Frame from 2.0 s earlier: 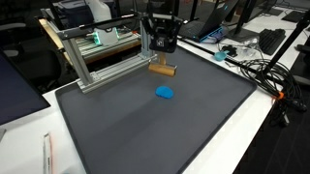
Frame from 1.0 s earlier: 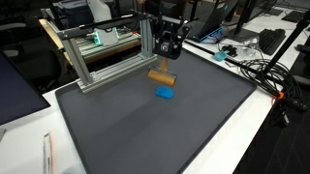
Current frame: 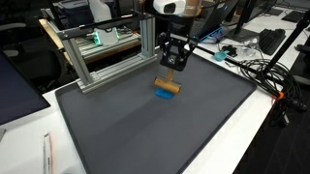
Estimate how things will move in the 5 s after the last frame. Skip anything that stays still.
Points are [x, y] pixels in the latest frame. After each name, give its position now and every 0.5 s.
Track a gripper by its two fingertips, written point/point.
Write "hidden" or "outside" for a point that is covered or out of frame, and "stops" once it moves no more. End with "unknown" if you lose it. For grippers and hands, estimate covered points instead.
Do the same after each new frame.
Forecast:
wooden roller with black grip block: [170, 74] [170, 77] [170, 77] [170, 78] [169, 79] [168, 80] stops
gripper: [167, 62]/[177, 65] [167, 66]/[177, 69] [167, 66]/[176, 70] [166, 67]/[175, 71] [166, 68]/[175, 72] [165, 69]/[174, 73] [163, 70]/[173, 74] stops

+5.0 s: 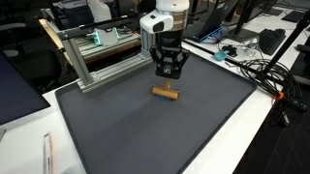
wooden roller with black grip block: [167, 82] [167, 82] [168, 81] [169, 78] [169, 68] [167, 67] [157, 56] [147, 39] [148, 34] stops
gripper: [162, 72]/[173, 74] [162, 72]/[173, 73] [163, 72]/[173, 73] [165, 70]/[175, 70] [166, 62]/[175, 63] [164, 61]/[173, 62] [153, 45]/[163, 47] [142, 25]/[153, 26] [143, 21]/[152, 21] [142, 20]/[151, 19] [140, 25]/[148, 24]

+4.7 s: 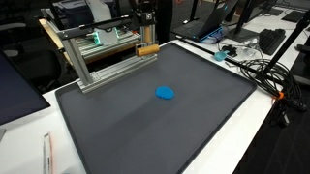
wooden roller with black grip block: [148, 34] [144, 35] [142, 33] [141, 29] [139, 27] [138, 28] [136, 28] [135, 27] stops
gripper: [142, 23]/[150, 22] [138, 25]/[146, 24] [137, 22]/[145, 21] [135, 17]/[143, 16] [134, 16]/[142, 15] [132, 18]/[140, 17] [129, 18]/[137, 16] [128, 17]/[136, 16] [126, 16]/[140, 14] stops

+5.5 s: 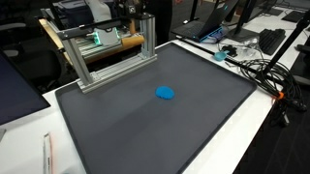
gripper: [124, 14]/[140, 14] [124, 13]/[140, 14] [123, 11]/[140, 13] [122, 8]/[141, 12] [123, 6]/[140, 9] [121, 6]/[137, 8] [120, 5]/[136, 7] [120, 2]/[136, 5] outside outside [147, 6]/[155, 2]

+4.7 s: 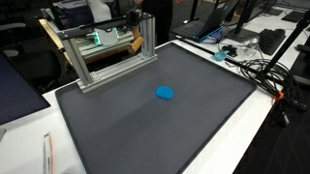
gripper: outside [149, 12]/[155, 7] [149, 18]/[152, 16] [146, 22]/[147, 22] [142, 22]/[143, 22] [139, 22]/[139, 21] [135, 21]/[135, 21] [133, 21]/[133, 21] [137, 19]/[138, 18] [140, 6]/[150, 6] outside

